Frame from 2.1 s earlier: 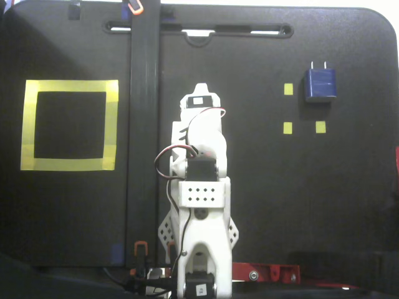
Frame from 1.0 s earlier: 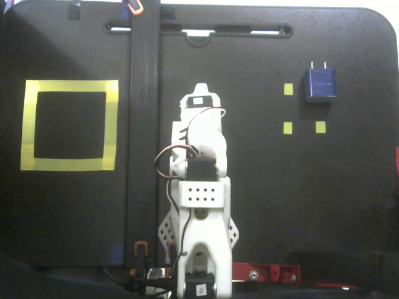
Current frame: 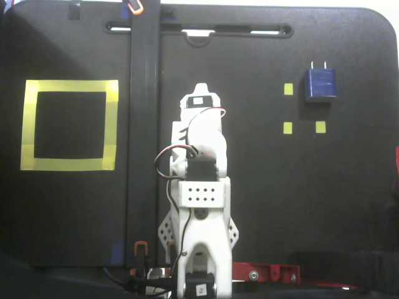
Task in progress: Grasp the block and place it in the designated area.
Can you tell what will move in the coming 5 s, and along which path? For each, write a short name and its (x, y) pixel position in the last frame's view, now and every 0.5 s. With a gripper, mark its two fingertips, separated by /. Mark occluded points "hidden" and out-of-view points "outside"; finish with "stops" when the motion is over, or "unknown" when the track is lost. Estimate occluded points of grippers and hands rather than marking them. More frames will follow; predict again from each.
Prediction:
gripper: (202, 86)/(202, 86) (203, 70)/(203, 70) (205, 33)/(205, 33) (206, 22)/(206, 22) (239, 27)/(239, 27) (293, 53)/(293, 53) (316, 68)/(316, 68) (317, 67)/(317, 67) (339, 34)/(339, 34) (341, 33)/(341, 33) (340, 55)/(340, 55)

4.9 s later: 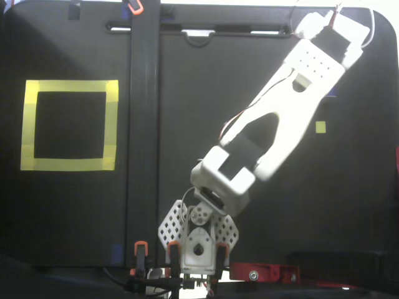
gripper: (341, 51)/(341, 51) (337, 66)/(337, 66) (339, 68)/(339, 68) (346, 67)/(346, 67) (345, 63)/(345, 63) (344, 63)/(344, 63) (344, 67)/(319, 65) (351, 60)/(295, 60) (346, 78)/(291, 79) (345, 82)/(293, 83) (343, 85)/(292, 85)

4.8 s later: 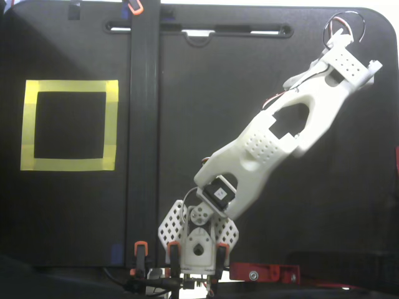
blue charger block: hidden hidden hidden hidden hidden hidden (320, 75) (310, 69) (295, 58) (248, 43) hidden
gripper: (344, 84)/(293, 84) (343, 84)/(293, 84) (343, 82)/(313, 84) (342, 83)/(312, 85) (341, 83)/(311, 84) (340, 77)/(309, 77) (339, 72)/(306, 71) (333, 73)/(300, 72) (310, 57)/(278, 54) (260, 43)/(229, 38) (208, 40)/(177, 36)

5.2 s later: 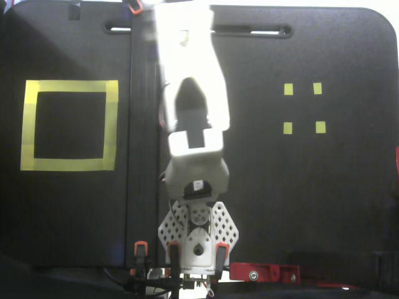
blue charger block: hidden (99, 85) (92, 93) (79, 106) (74, 118) (79, 125) stops
gripper: (186, 43)/(154, 39) (133, 67)/(100, 65) (102, 96)/(69, 97) (96, 104)/(63, 106) (91, 112)/(60, 115) (96, 121)/(67, 125) (95, 121)/(66, 124) (96, 120)/(43, 127) (97, 120)/(43, 128) (94, 112)/(36, 118) (97, 110)/(35, 117)

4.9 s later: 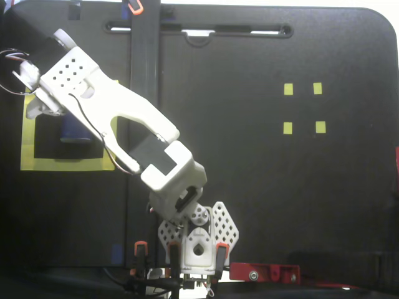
gripper: (97, 110)/(35, 117) (98, 109)/(36, 116) (99, 110)/(79, 112) (97, 107)/(97, 107) (91, 108)/(91, 108) (97, 110)/(97, 110) (113, 93)/(113, 92) (181, 63)/(181, 63) (201, 56)/(201, 56) (215, 25)/(215, 25) (216, 19)/(216, 19)

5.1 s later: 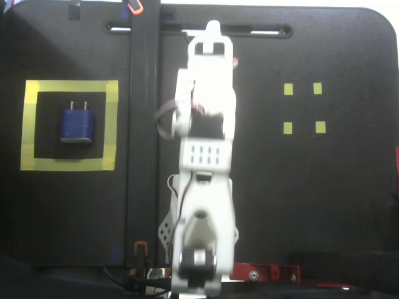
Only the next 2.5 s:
gripper: (216, 21)/(216, 21) (213, 38)/(213, 38) (206, 65)/(206, 65) (202, 84)/(202, 84) stops

